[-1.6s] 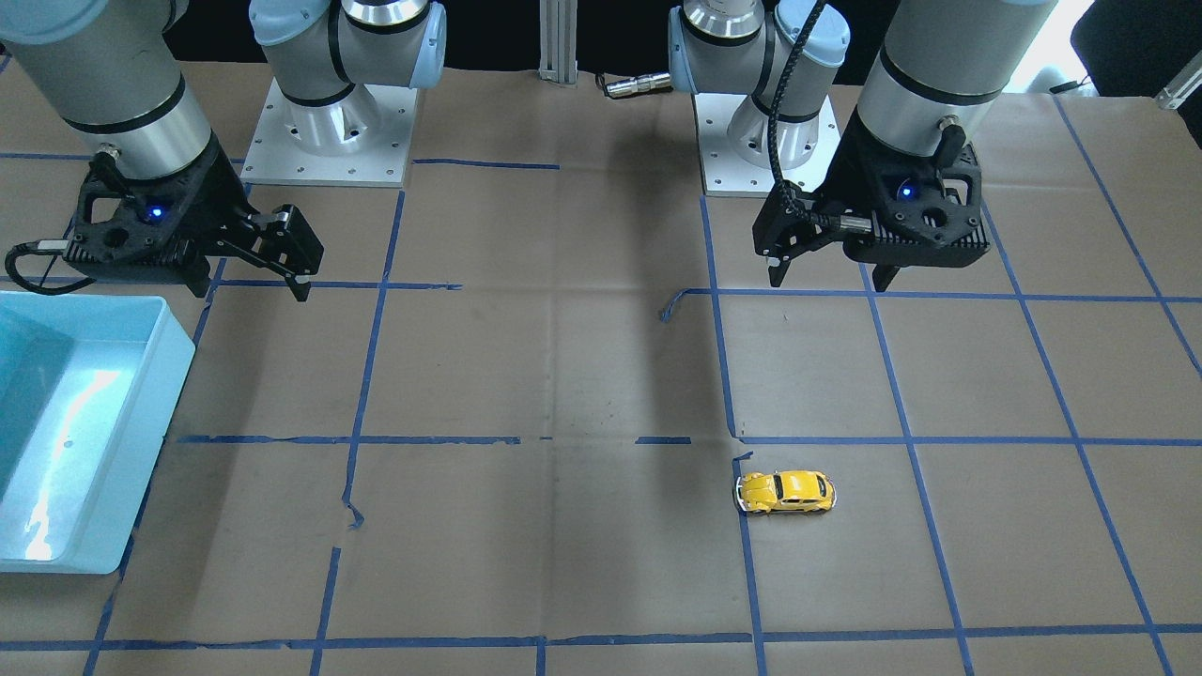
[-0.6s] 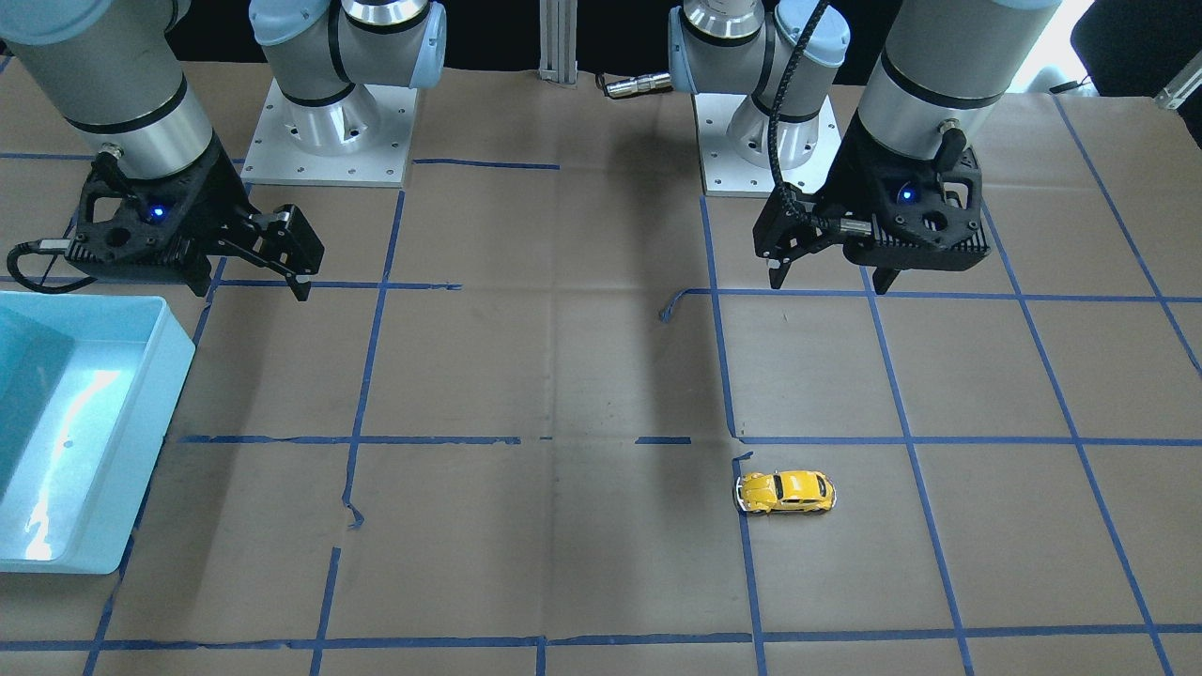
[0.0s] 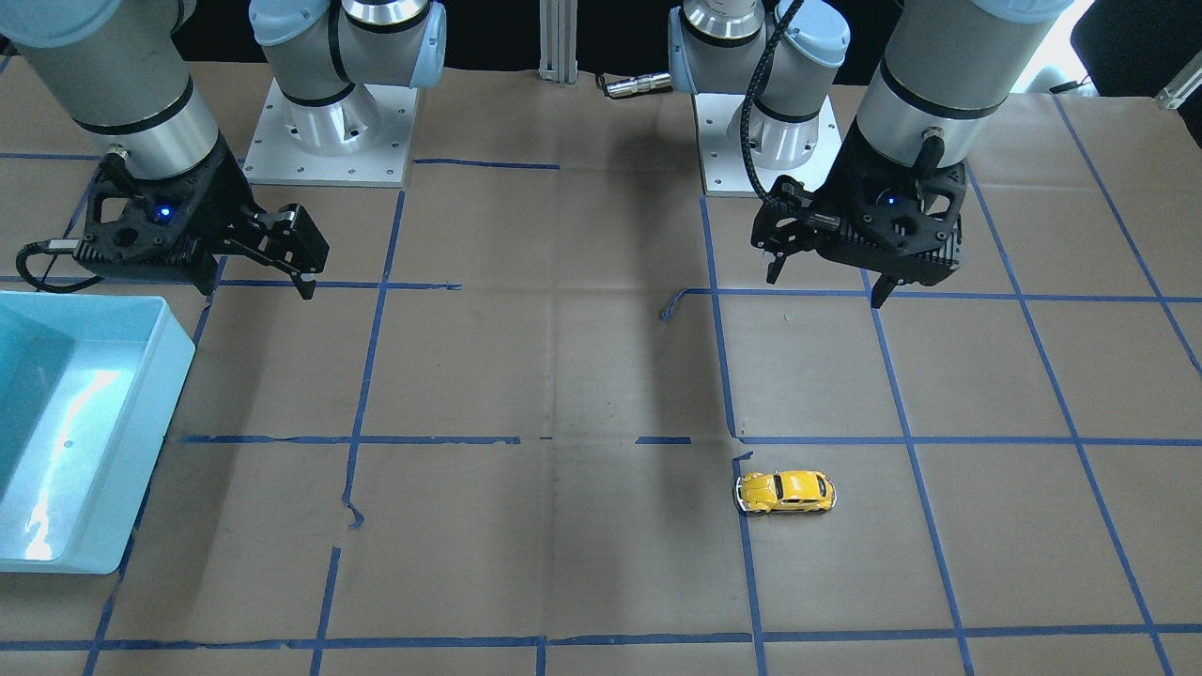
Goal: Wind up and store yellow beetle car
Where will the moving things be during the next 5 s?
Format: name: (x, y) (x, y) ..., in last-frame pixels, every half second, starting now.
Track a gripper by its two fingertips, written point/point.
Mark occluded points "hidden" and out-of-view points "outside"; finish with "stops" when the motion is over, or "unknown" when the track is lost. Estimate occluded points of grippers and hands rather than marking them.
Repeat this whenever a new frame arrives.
yellow beetle toy car: (785, 492) (785, 492) (785, 492) (785, 492) (785, 492) (785, 493) (785, 497) (783, 499) (768, 499) stops
robot's left gripper: (869, 298)/(775, 277) (857, 345)/(777, 295) (825, 439)/(773, 369) (829, 502)/(812, 425) (817, 527)/(809, 456) (804, 526)/(796, 457) (801, 523)/(794, 466) (802, 512)/(797, 481) (786, 510)/(779, 479) (771, 504)/(765, 473) (773, 509)/(767, 479)

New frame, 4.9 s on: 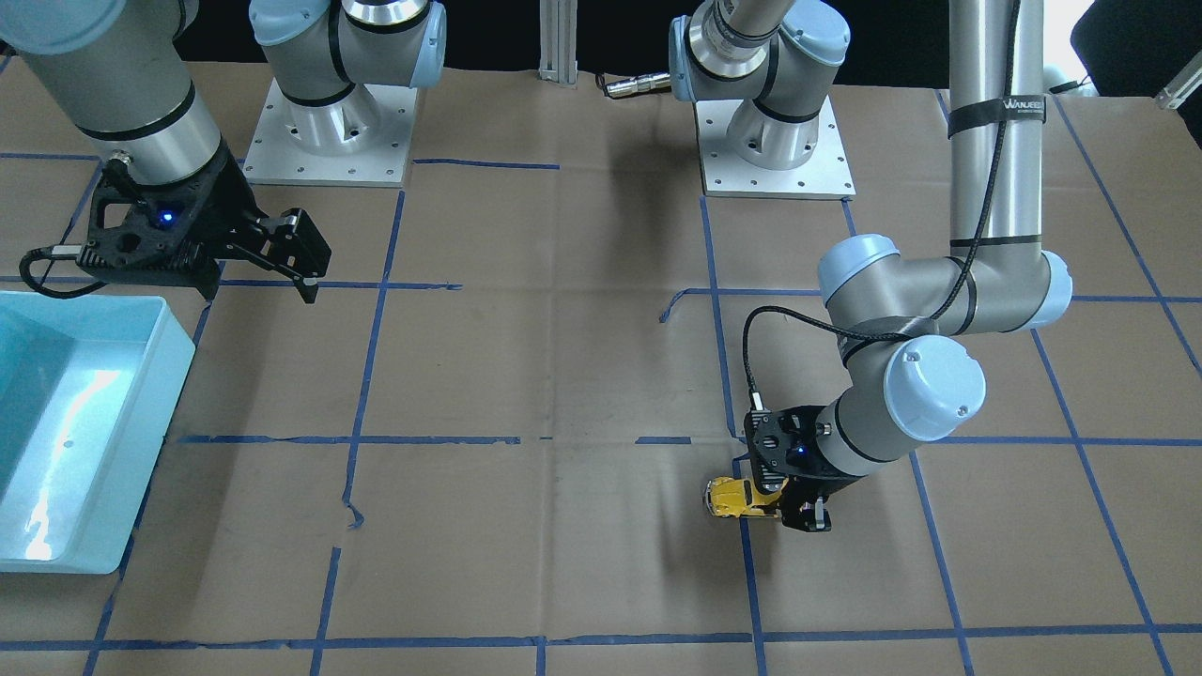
yellow beetle toy car: (755, 498) (769, 500) (784, 502) (797, 503) (804, 503) (812, 503) (823, 503) (828, 503) (831, 503) (837, 503) (844, 503)
robot's left gripper: (770, 507)/(764, 476) (788, 511)/(781, 481) (801, 513)/(794, 483) (812, 513)/(804, 483) (822, 514)/(814, 484) (827, 514)/(819, 484) (838, 514)/(830, 484) (848, 514)/(839, 484) (849, 514)/(840, 484) (849, 514)/(841, 484) (862, 513)/(853, 483)

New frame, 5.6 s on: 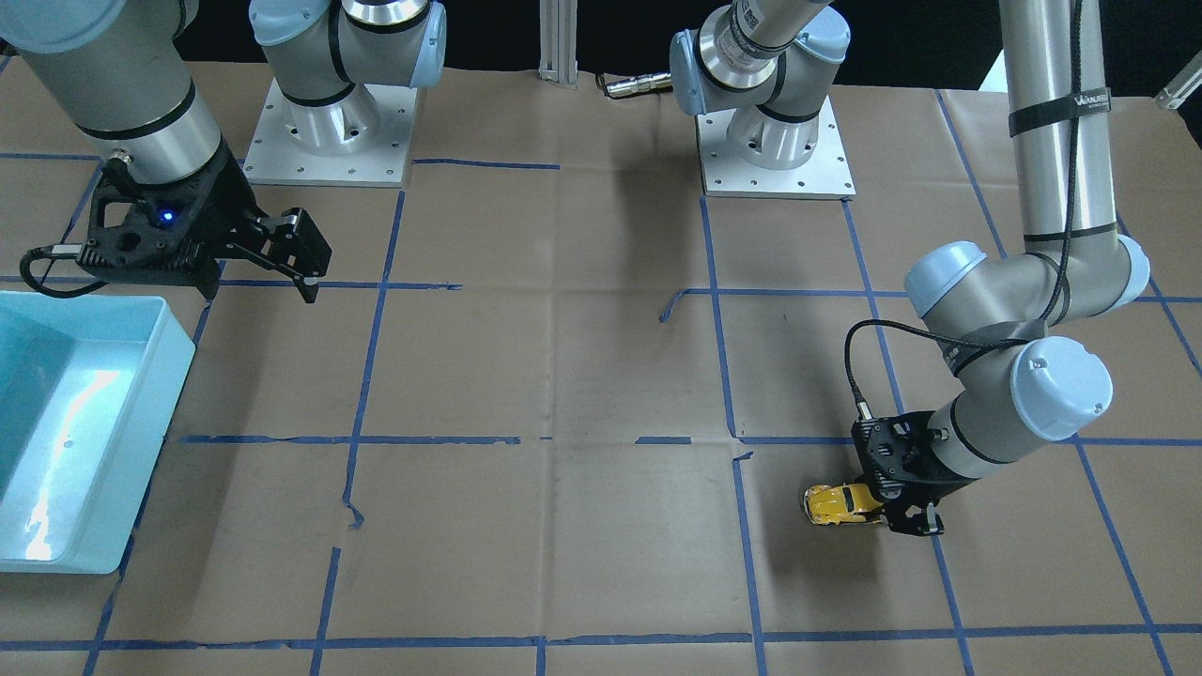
yellow beetle toy car: (853, 503) (860, 503) (868, 503) (869, 503) (870, 503) (872, 503) (880, 502) (887, 502) (891, 501) (886, 500) (880, 500)
robot's left gripper: (870, 513)/(860, 483) (879, 514)/(870, 484) (884, 514)/(875, 484) (886, 514)/(877, 484) (887, 514)/(878, 484) (890, 514)/(881, 484) (900, 513)/(891, 483) (903, 512)/(894, 482) (914, 512)/(905, 482) (920, 511)/(911, 481) (926, 518)/(911, 470)

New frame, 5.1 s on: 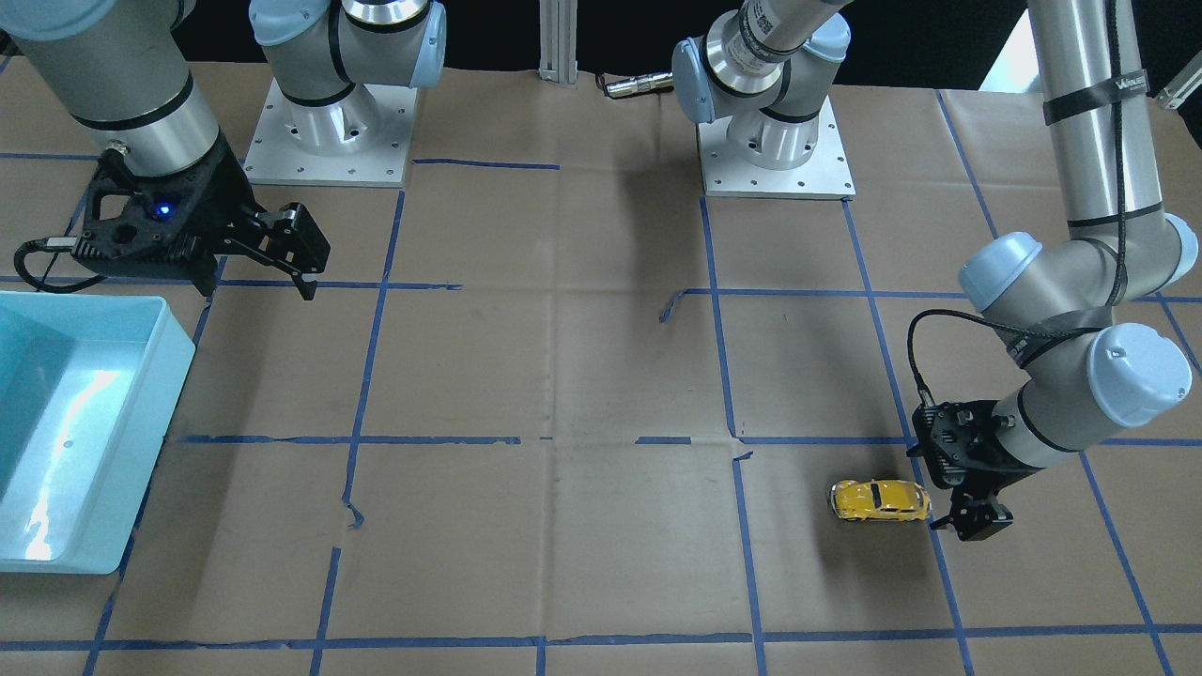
yellow beetle toy car: (879, 499) (685, 500) (490, 501) (334, 503) (228, 508) (197, 509) stops
robot's left gripper: (931, 519)/(911, 460) (879, 466)/(842, 396) (836, 351)/(763, 303) (845, 266)/(756, 248) (861, 247)/(770, 238) (864, 244)/(772, 236) stops
robot's right gripper: (308, 292)/(217, 289) (308, 293)/(217, 289) (307, 291)/(216, 287) (309, 290)/(218, 287) (312, 287)/(220, 286) (313, 278)/(221, 306) (302, 268)/(237, 331) (226, 295)/(187, 369) (183, 367)/(160, 443) (168, 415)/(149, 489) (179, 437)/(159, 512)

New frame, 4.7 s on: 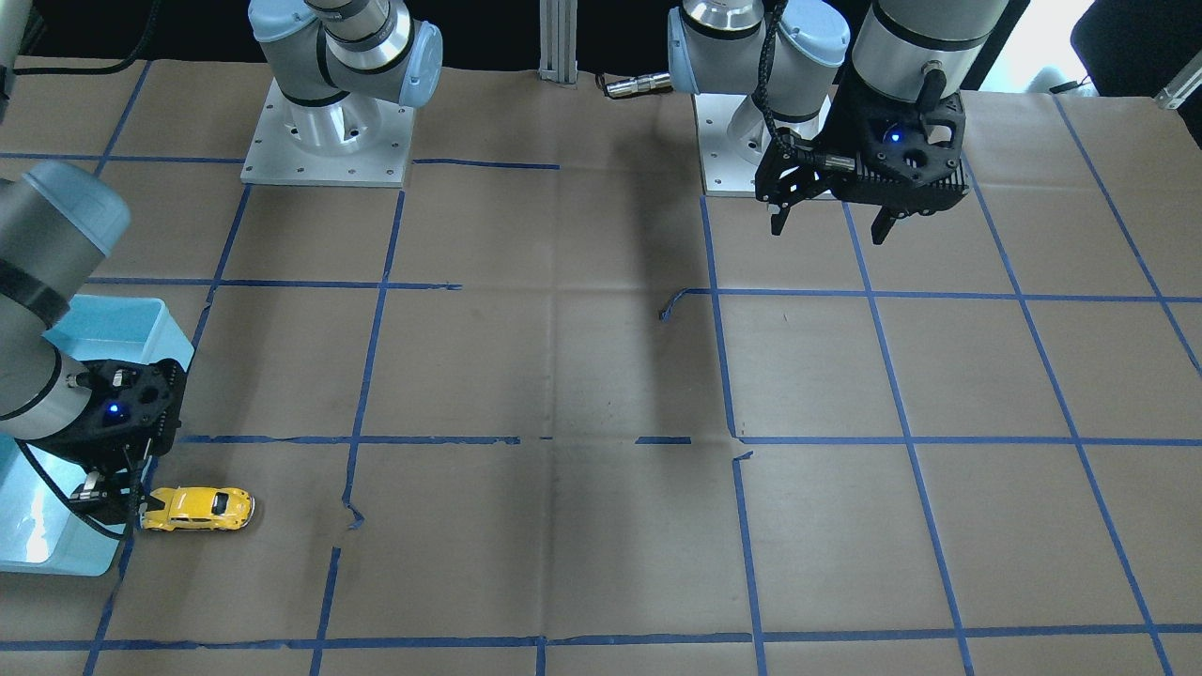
yellow beetle toy car: (197, 509) (197, 509) (197, 509) (197, 509) (198, 509) (202, 510) (206, 510) (196, 497) (168, 465) (152, 447) hidden
robot's right gripper: (174, 425)/(156, 500) (180, 448)/(156, 522) (181, 458)/(155, 531) (194, 465)/(170, 538) (205, 471)/(184, 542) (209, 481)/(192, 534) (205, 490)/(194, 527) (221, 482)/(207, 520) (206, 451)/(182, 490) (115, 401)/(71, 431) (0, 368)/outside

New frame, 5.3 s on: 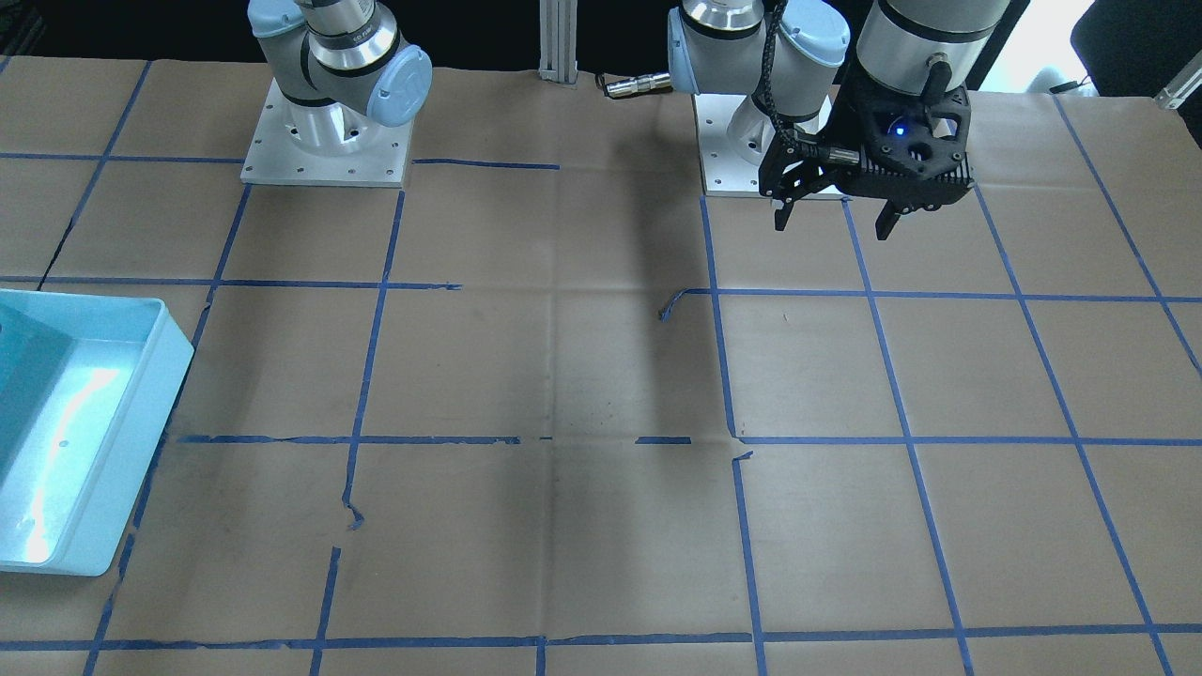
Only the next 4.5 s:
yellow beetle toy car: hidden hidden hidden (39, 402) (55, 407) (70, 413) stops
robot's right gripper: outside outside (19, 400)/outside (62, 403)/(24, 402) (71, 410)/(34, 410) (75, 410)/(31, 409) (70, 410)/outside (21, 368)/outside (31, 283)/outside (99, 262)/(7, 250)

